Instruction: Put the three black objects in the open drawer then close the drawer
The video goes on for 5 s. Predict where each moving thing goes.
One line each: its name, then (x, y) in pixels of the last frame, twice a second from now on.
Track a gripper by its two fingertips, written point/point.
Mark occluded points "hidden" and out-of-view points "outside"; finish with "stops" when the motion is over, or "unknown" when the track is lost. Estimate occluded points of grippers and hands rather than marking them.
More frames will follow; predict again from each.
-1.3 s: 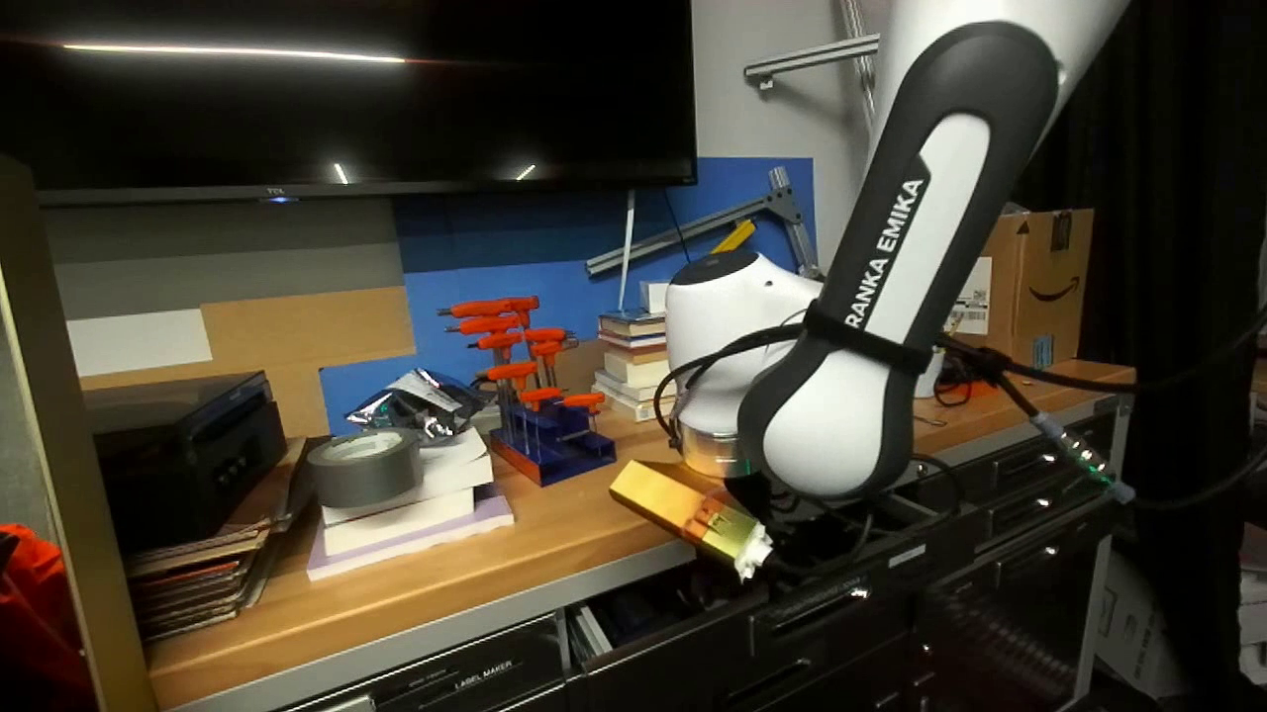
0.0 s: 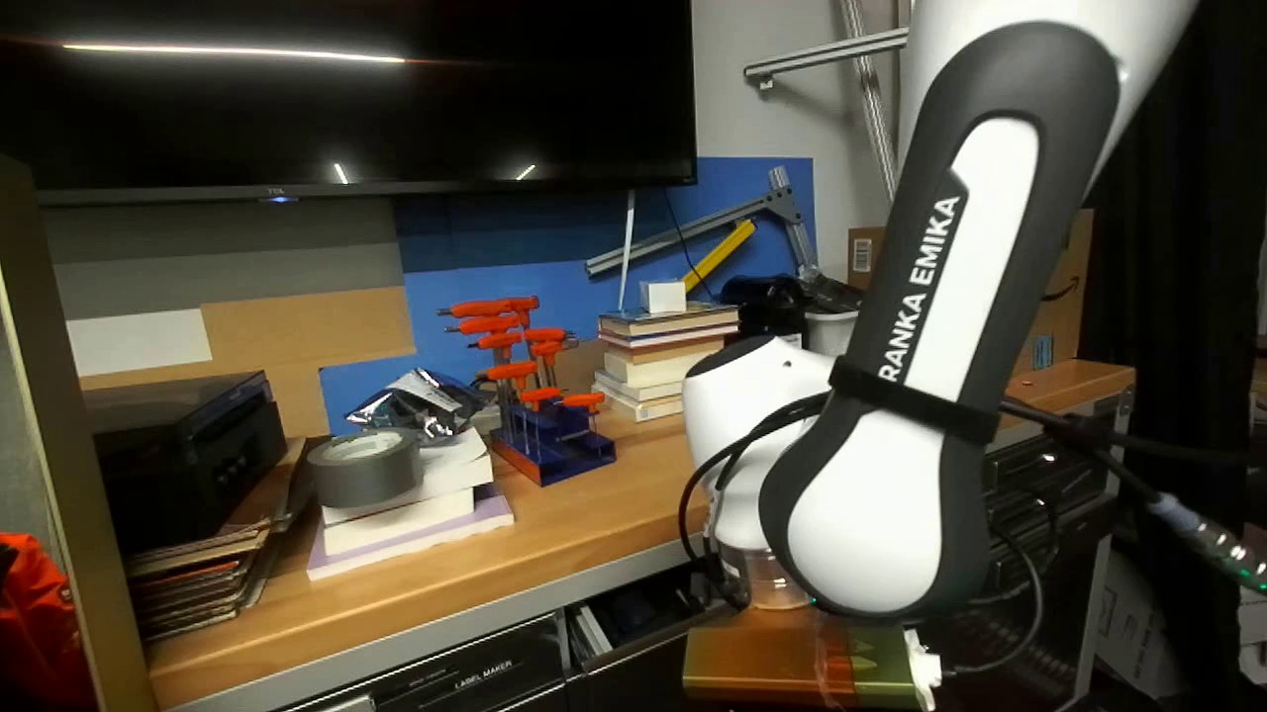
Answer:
black metal drawer: (721, 621) (721, 621) (721, 621) (711, 611) (702, 602) stops
gripper: outside outside outside outside/(699, 698) outside/(665, 694) outside/(667, 698) outside/(735, 686) (876, 629)/(782, 622) (925, 518)/(825, 532) (970, 394)/(871, 409) (1114, 319)/(1026, 340)

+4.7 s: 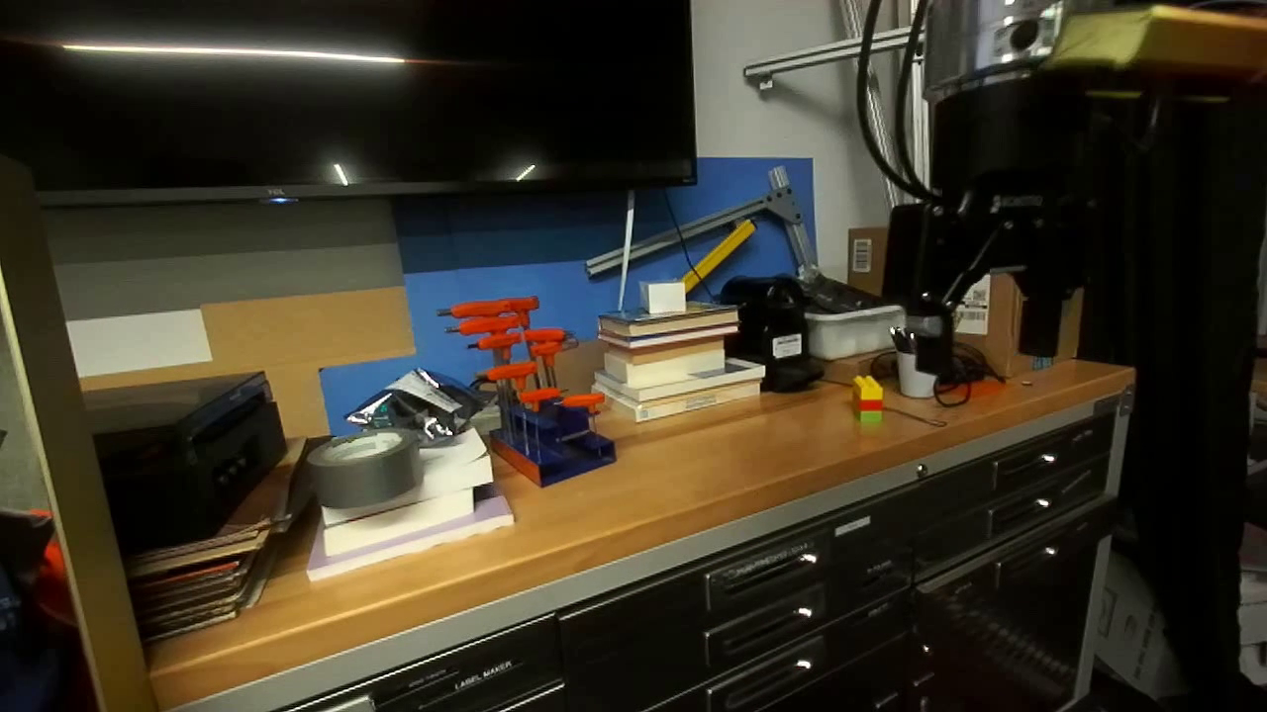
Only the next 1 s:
gripper: (1031, 353)/(935, 371) (1175, 303)/(1090, 323) (1226, 301)/(1138, 322)

